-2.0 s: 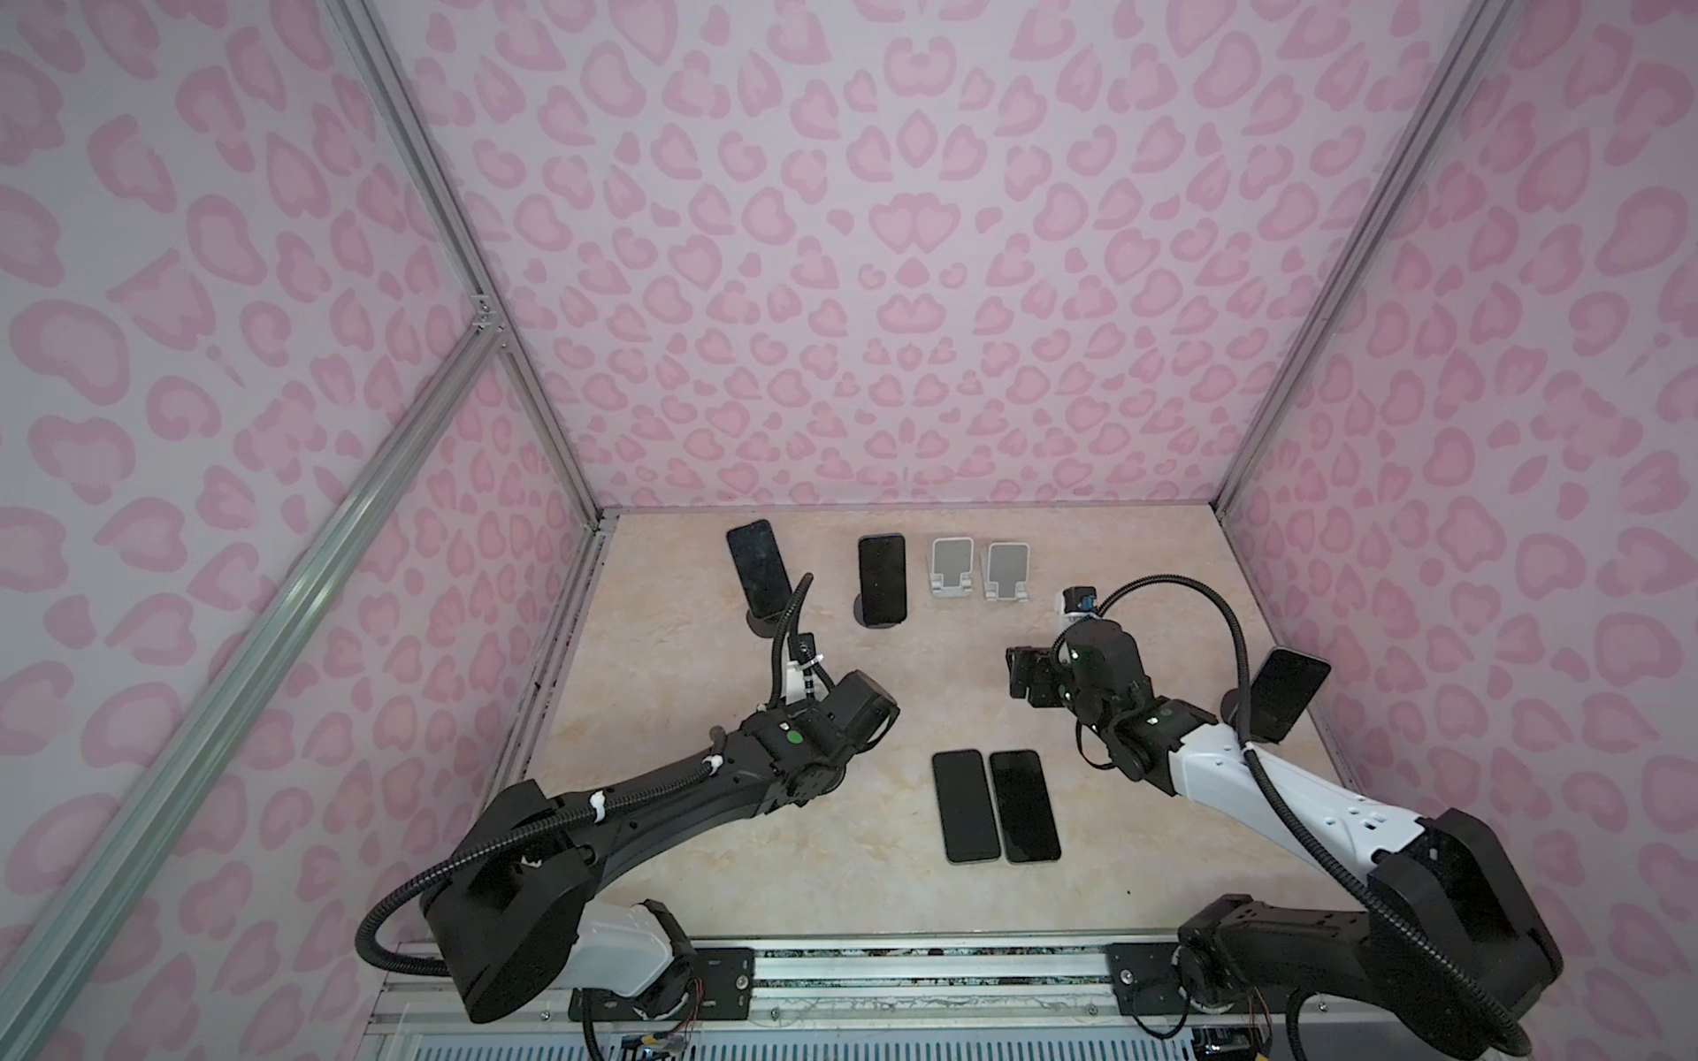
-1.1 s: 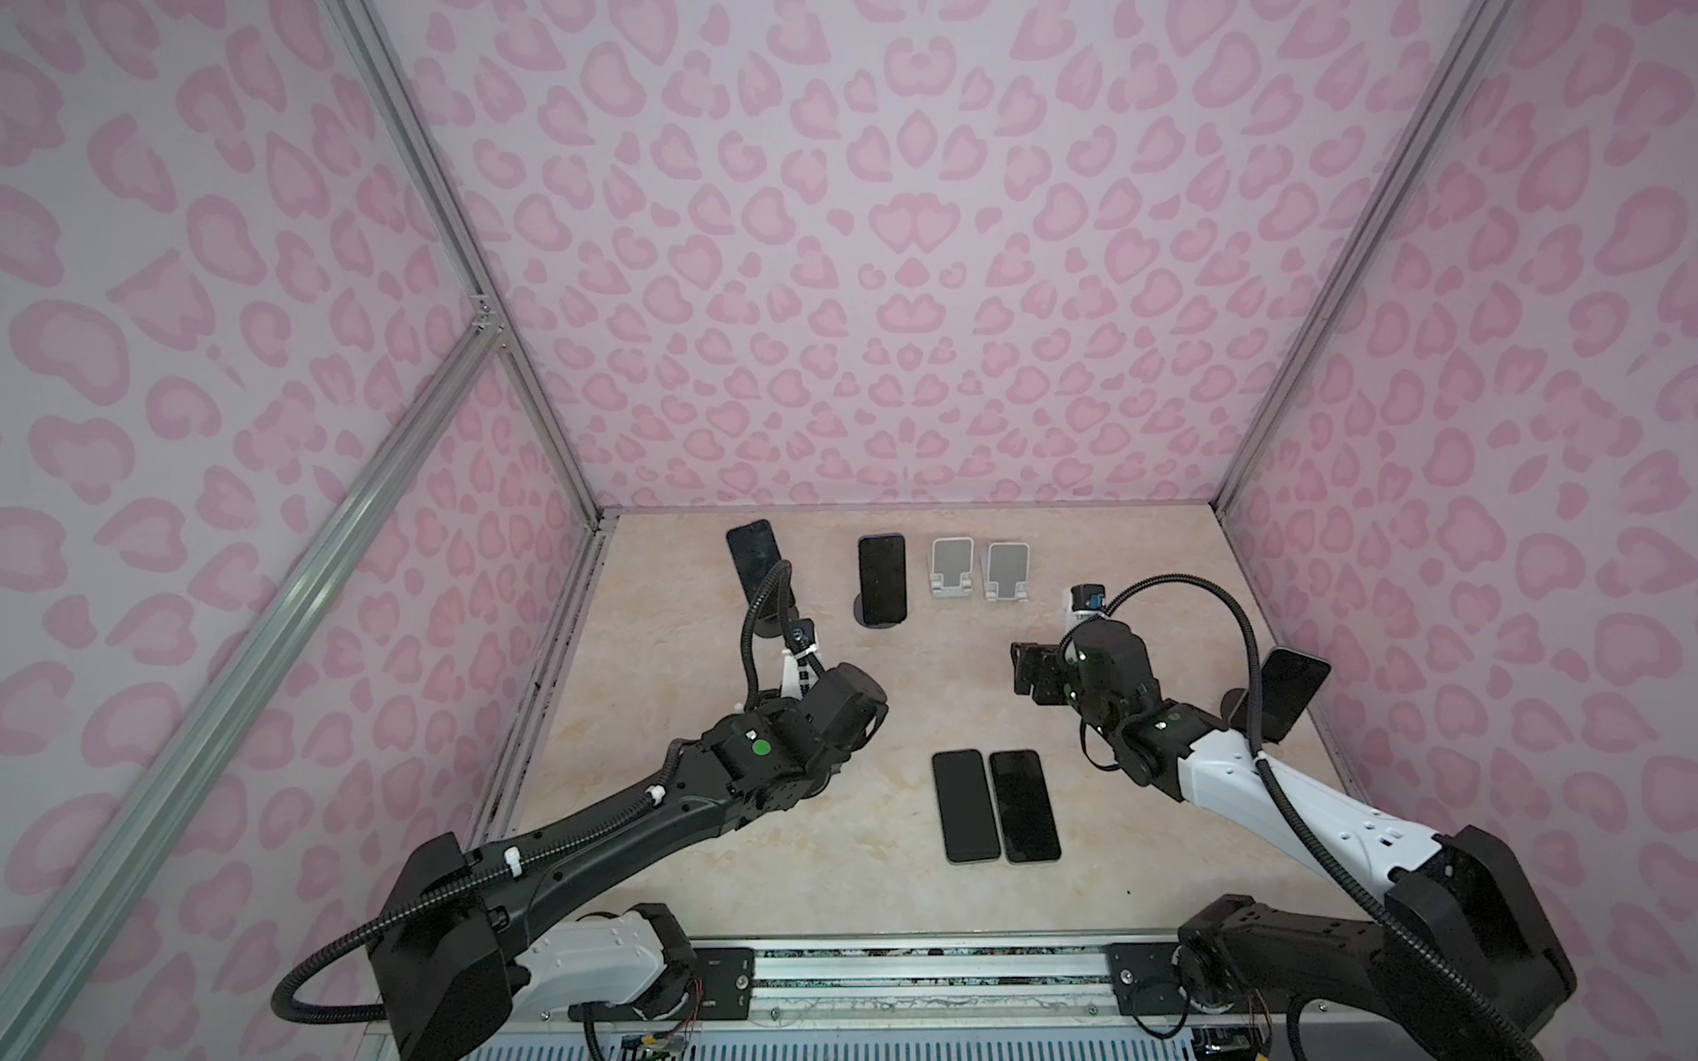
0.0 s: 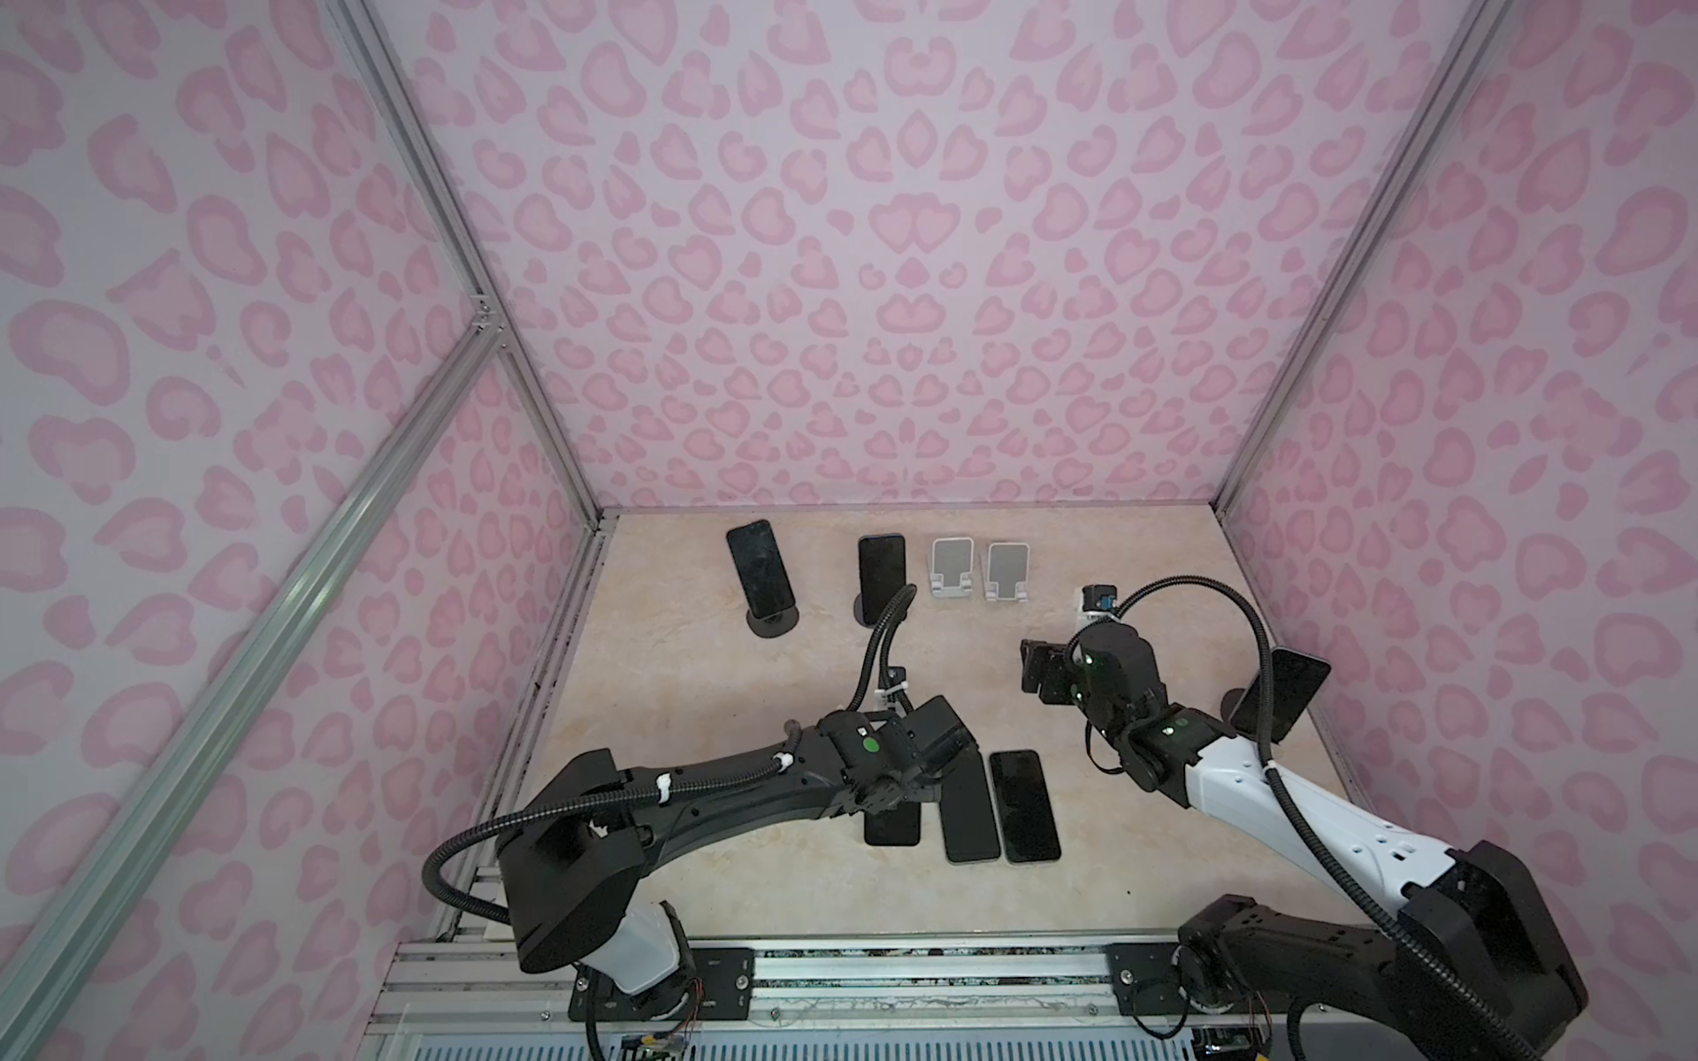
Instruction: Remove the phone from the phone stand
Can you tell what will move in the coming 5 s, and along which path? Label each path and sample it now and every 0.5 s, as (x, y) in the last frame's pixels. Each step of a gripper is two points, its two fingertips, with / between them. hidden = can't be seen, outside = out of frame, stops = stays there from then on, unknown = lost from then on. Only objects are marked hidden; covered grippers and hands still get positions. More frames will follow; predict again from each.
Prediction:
gray round phone stand: (807, 735) (820, 721) (827, 715) (834, 711) (836, 711) (832, 709) (796, 708) (746, 724) (769, 724) (769, 720) (854, 639)
robot's left gripper: (870, 762)/(925, 765) (871, 775)/(924, 776) (873, 786)/(925, 785) (878, 794)/(930, 792) (874, 797)/(931, 794) (879, 794)/(935, 788) (886, 770)/(943, 758) (774, 738)/(847, 722) (778, 741)/(842, 729) (795, 722)/(837, 716) (900, 607)/(942, 610)

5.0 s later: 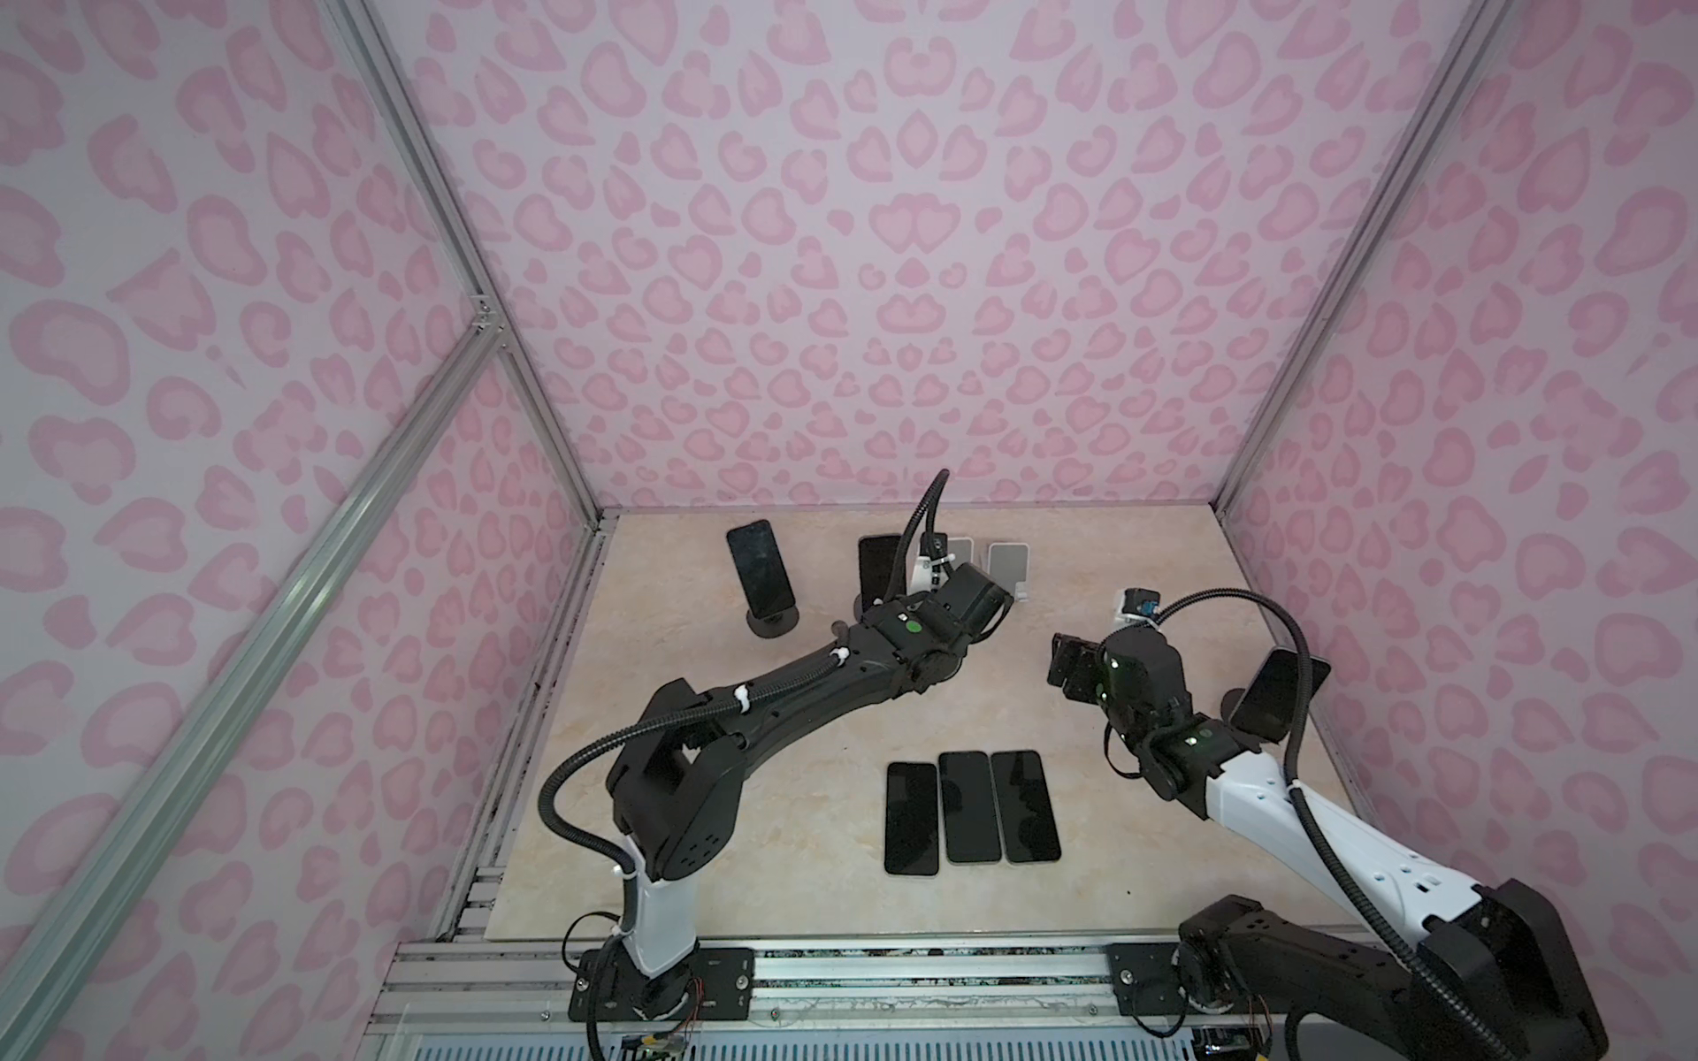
gray round phone stand: (854, 639) hidden (971, 629) stops
robot's left gripper: (900, 607)/(942, 610) (956, 589)/(995, 595) (957, 601)/(996, 608) (946, 634)/(1005, 652) (948, 645)/(1007, 667) (899, 569)/(974, 589) (797, 600)/(875, 614) (791, 613)/(869, 624) (815, 624)/(890, 636) stops
robot's right gripper: (1054, 638)/(1112, 650) (1075, 636)/(1131, 655) (1074, 635)/(1129, 654) (1070, 634)/(1128, 652) (1071, 608)/(1135, 622) (1082, 608)/(1147, 622) (1105, 624)/(1174, 641) (1237, 616)/(1318, 660) (1270, 606)/(1349, 648) (1265, 639)/(1341, 680) (1261, 650)/(1336, 690)

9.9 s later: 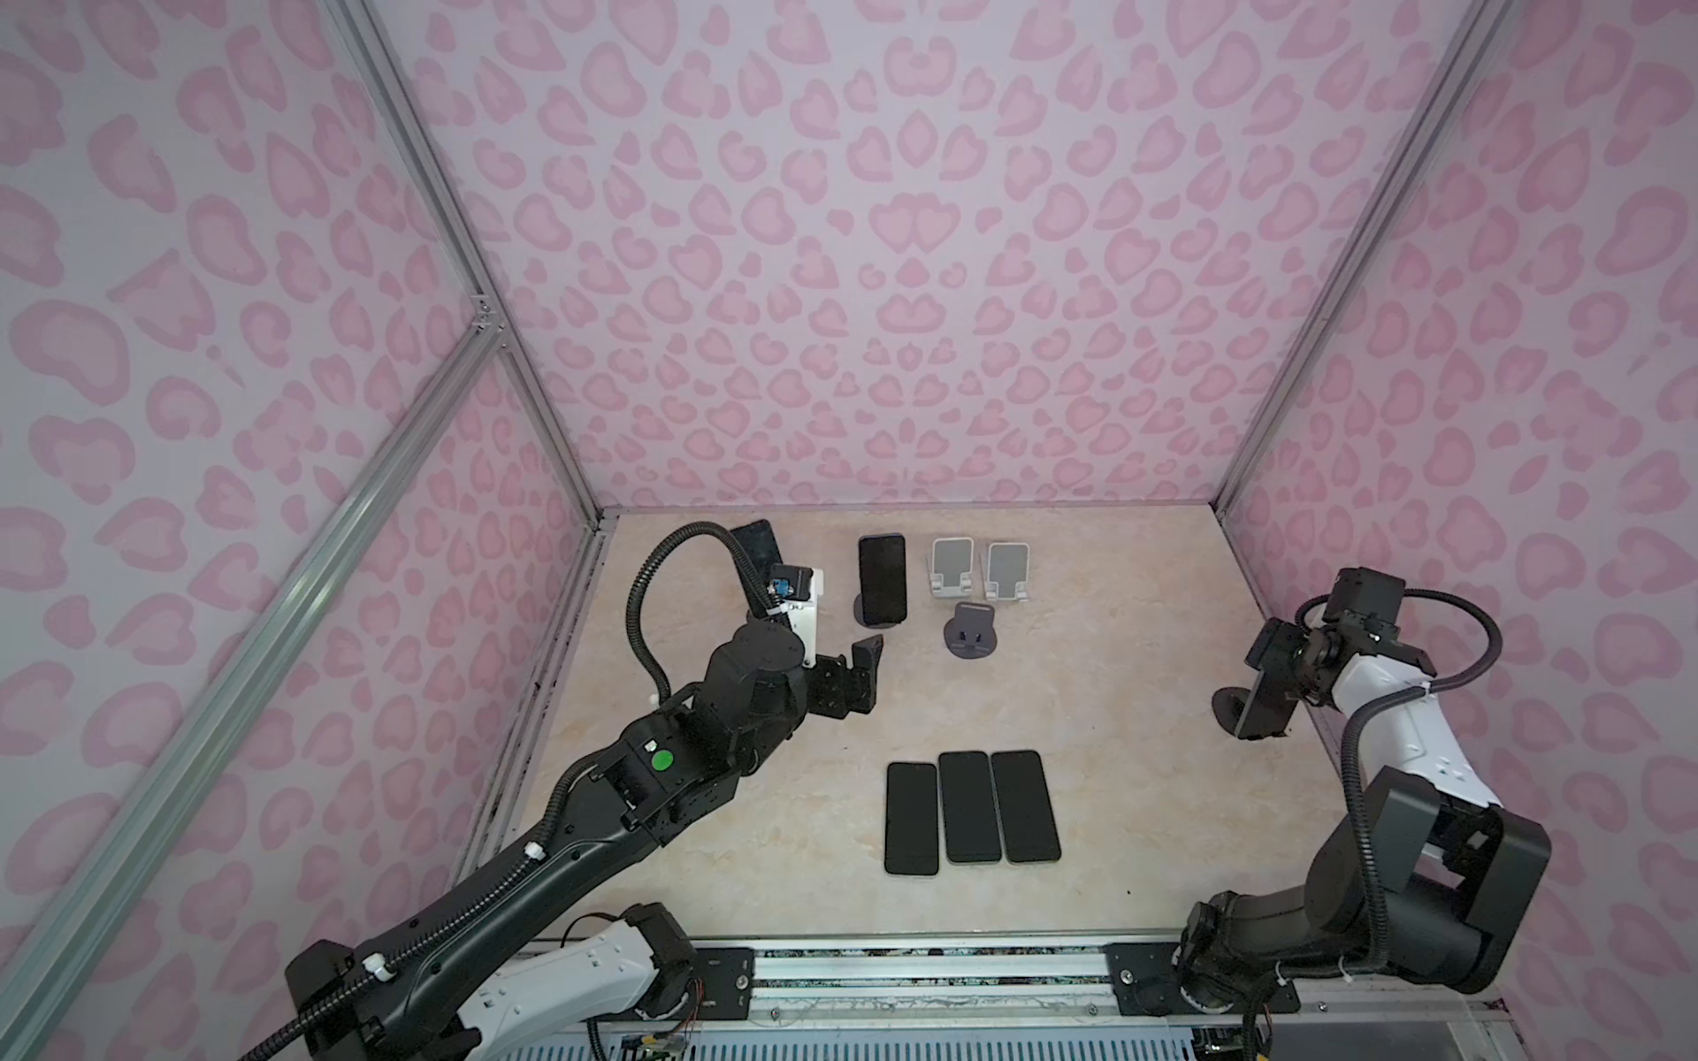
robot's right gripper: (1263, 652)/(1325, 683) (1272, 661)/(1333, 696) (1263, 641)/(1328, 682) (1336, 626)/(1344, 635) (1378, 692)/(1379, 695) (1344, 732)/(1344, 734) (1327, 741)/(1327, 744) (1313, 730)/(1312, 732) (1299, 720)/(1298, 723) (1292, 722)/(1291, 724) (1267, 714)/(1267, 716)

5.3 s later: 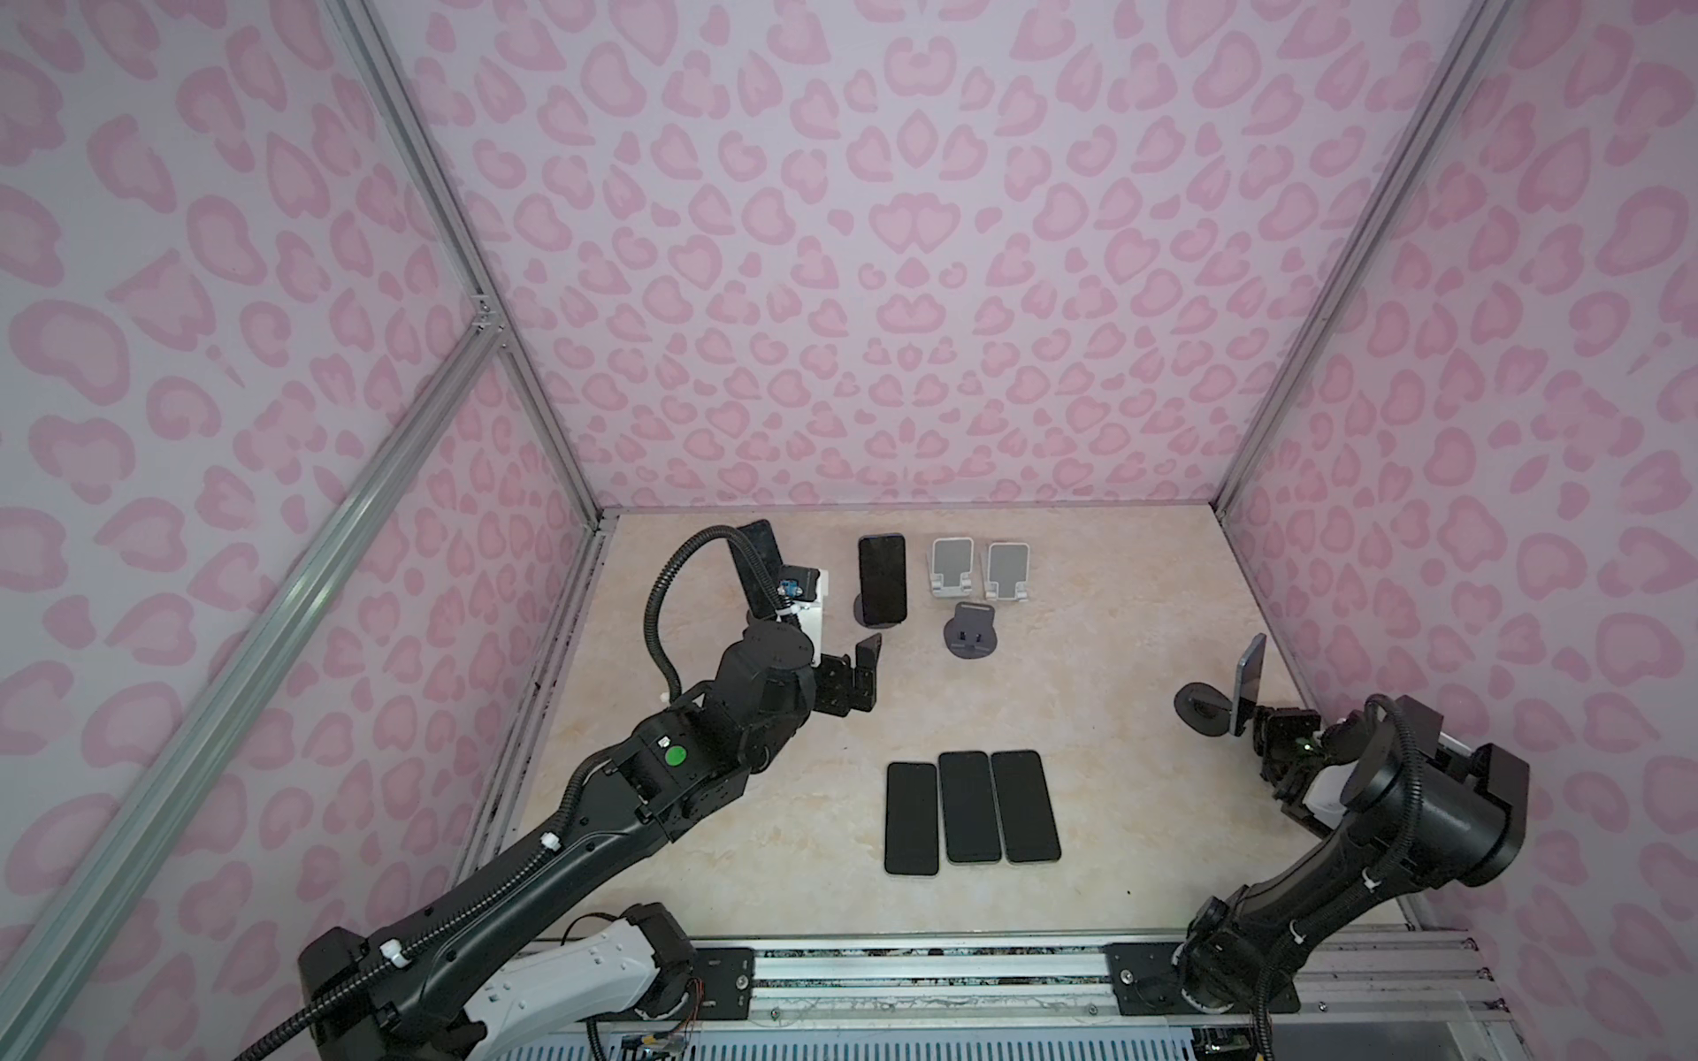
black smartphone: (1247, 684) (1247, 684) (1247, 684) (1236, 677) (1216, 665) (1198, 651) stops
dark round phone stand: (1207, 706) (1207, 706) (1207, 706) (1197, 698) (1181, 684) (1164, 674) stops
robot's right gripper: (1257, 711)/(1256, 713) (1253, 721)/(1253, 723) (1248, 729)/(1248, 731) (1236, 718)/(1236, 720) (1211, 707)/(1211, 709) (1183, 699)/(1183, 701) (1169, 698)/(1170, 700) (1211, 678)/(1220, 694) (1195, 575)/(1242, 596) (1169, 590)/(1232, 591) (1159, 597)/(1217, 592)

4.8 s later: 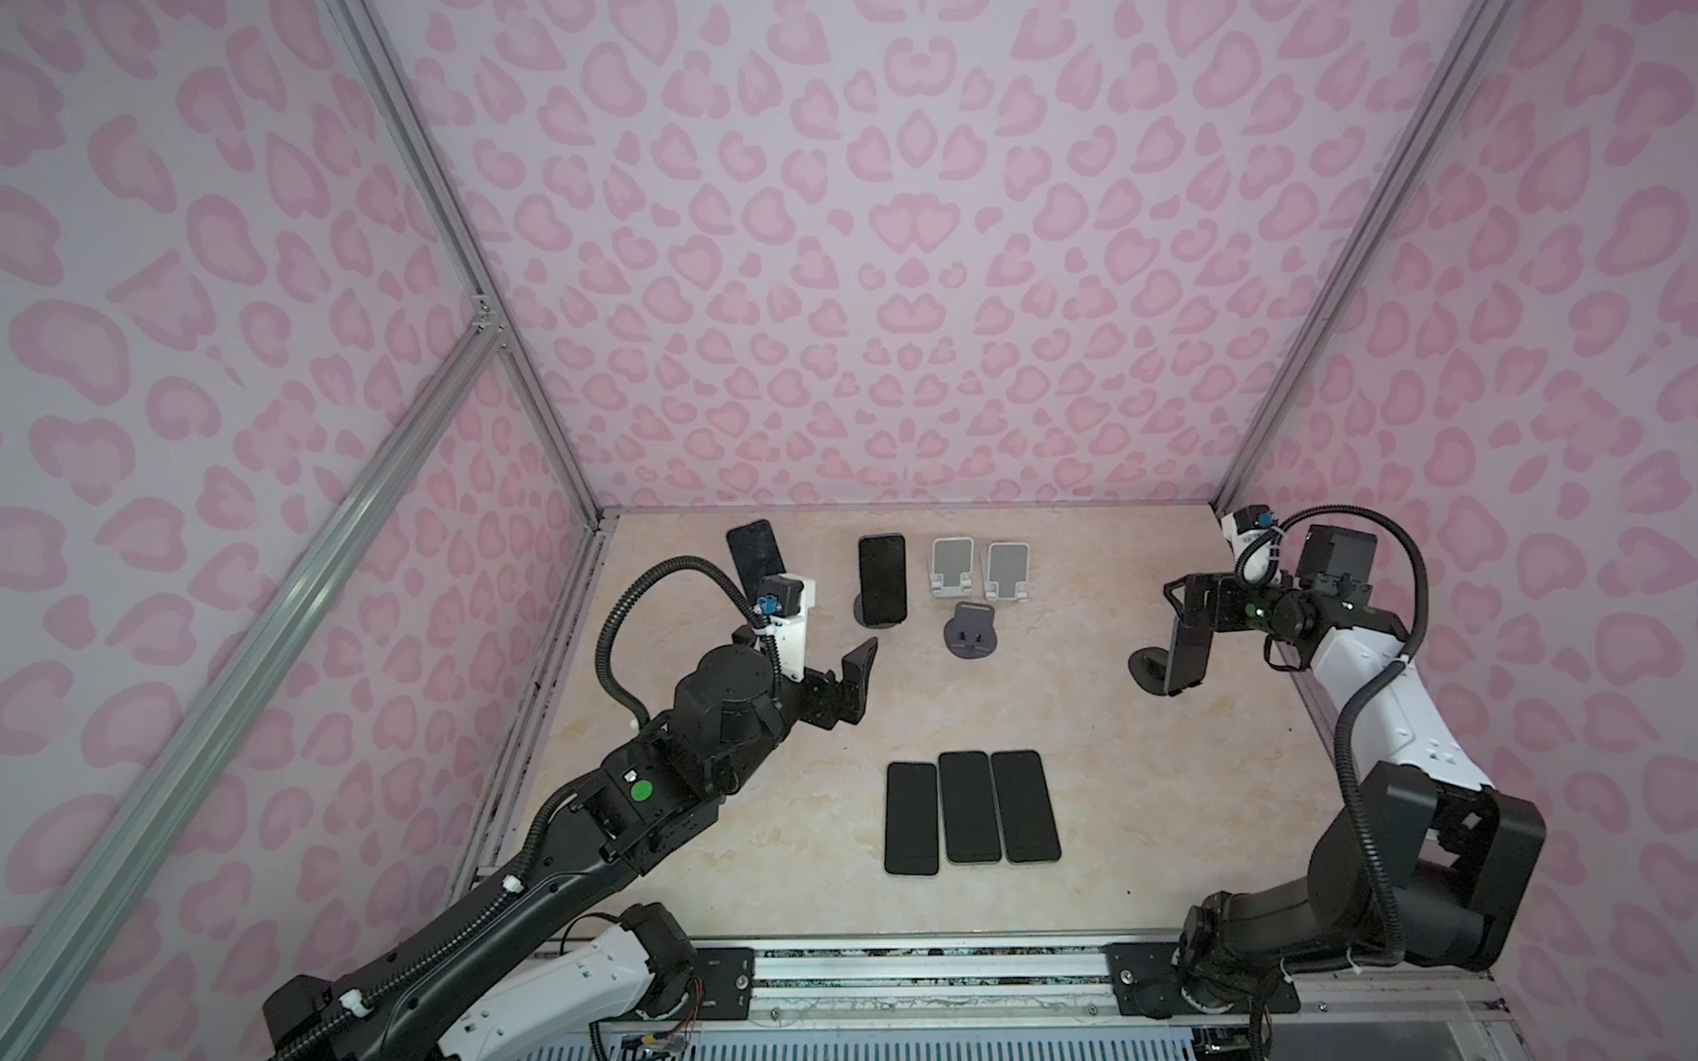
black smartphone: (1191, 647) (1191, 647) (1191, 647) (1191, 647) (1192, 646) (1194, 645) (1182, 642) (1169, 639) (1159, 637) (1155, 639) (1146, 650)
robot's right gripper: (1165, 589)/(1226, 585) (1158, 600)/(1218, 596) (1154, 616)/(1209, 612) (1163, 617)/(1212, 614) (1168, 615)/(1212, 613) (1172, 614)/(1217, 614) (1161, 610)/(1208, 610) (1147, 603)/(1193, 602) (1130, 602)/(1177, 599) (1120, 608)/(1167, 606) (1106, 626)/(1154, 624)

